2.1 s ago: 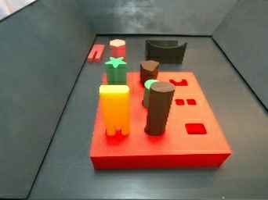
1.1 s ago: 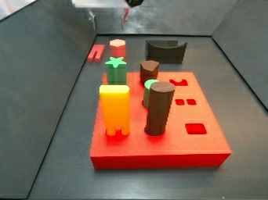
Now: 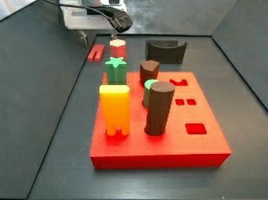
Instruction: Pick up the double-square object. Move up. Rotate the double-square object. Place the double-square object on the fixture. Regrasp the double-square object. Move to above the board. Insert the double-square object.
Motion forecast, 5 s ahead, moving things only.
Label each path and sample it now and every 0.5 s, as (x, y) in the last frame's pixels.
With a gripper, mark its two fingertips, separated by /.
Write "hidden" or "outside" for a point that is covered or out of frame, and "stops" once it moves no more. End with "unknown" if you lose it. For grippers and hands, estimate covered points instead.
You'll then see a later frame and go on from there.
red double-square peg: (96, 53) (99, 54) (101, 55) (100, 55) (98, 55) (98, 55) (98, 50) (104, 36) (112, 28) (108, 27) (108, 26)
gripper: (112, 46)/(90, 47) (122, 51)/(100, 51) (123, 53)/(102, 51) (111, 54)/(99, 52) (109, 53)/(100, 51) (110, 54)/(101, 53) (110, 47)/(100, 46) (117, 34)/(108, 33) (125, 27)/(115, 26) (123, 28)/(116, 25) (122, 29)/(118, 25)

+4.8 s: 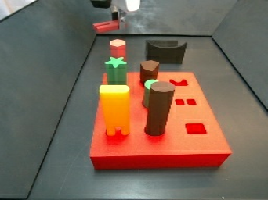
red double-square peg: (107, 27) (108, 25) (109, 24) (111, 22) (114, 21) (117, 21) (118, 22) (118, 26) (119, 37) (119, 44) (119, 46)
gripper: (122, 29)/(117, 25) (121, 29)/(119, 25) (119, 29)/(121, 25) (117, 29)/(122, 25) (116, 28)/(124, 25) (115, 28)/(125, 26) (115, 27)/(125, 27) (114, 34)/(125, 33) (115, 45)/(125, 45) (109, 51)/(131, 50) (109, 40)/(132, 39)

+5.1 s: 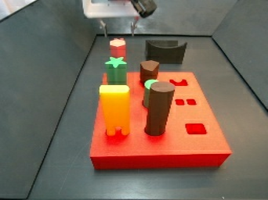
gripper: (109, 37)/(132, 36) (107, 23)/(132, 22) (108, 29)/(130, 24) (110, 31)/(127, 23) (114, 31)/(124, 22) (118, 32)/(120, 22) (123, 31)/(116, 22) (127, 30)/(112, 23) (129, 29)/(109, 24) (131, 27)/(107, 26) (131, 30)/(107, 29)

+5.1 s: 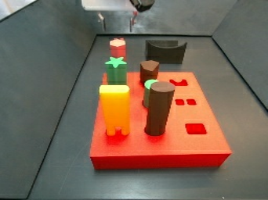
red double-square peg: (119, 46) (119, 46) (119, 46) (119, 39) (118, 29) (118, 17) (117, 3) hidden hidden hidden (155, 2)
gripper: (130, 32)/(107, 32) (130, 43)/(108, 43) (130, 52)/(109, 51) (125, 46)/(115, 46) (125, 36)/(115, 36) (125, 22)/(114, 22) (124, 4)/(112, 5) outside outside outside (159, 3)/(146, 3)

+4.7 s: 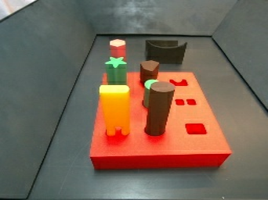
red double-square peg: hidden (155, 2) (162, 7) (166, 15) (166, 28) (166, 41) (166, 49) stops
gripper: outside (164, 5)/(150, 5) (172, 5)/(159, 6) (176, 13)/(163, 13) (174, 35)/(162, 35) (174, 43)/(162, 43) (182, 40)/(156, 40) (186, 20)/(159, 20) (191, 5)/(161, 4) (193, 2)/outside (192, 2)/outside

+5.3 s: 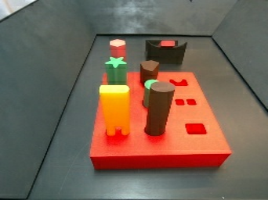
red double-square peg: (166, 49) (166, 49) (166, 49) (166, 49) (166, 49) (166, 49) hidden hidden (165, 33) (165, 15) (163, 0)
gripper: (190, 2)/outside outside outside outside (181, 16)/(154, 15) (177, 34)/(153, 35) (177, 44)/(153, 45) (172, 44)/(158, 45) (171, 34)/(160, 33) (172, 13)/(160, 12) outside

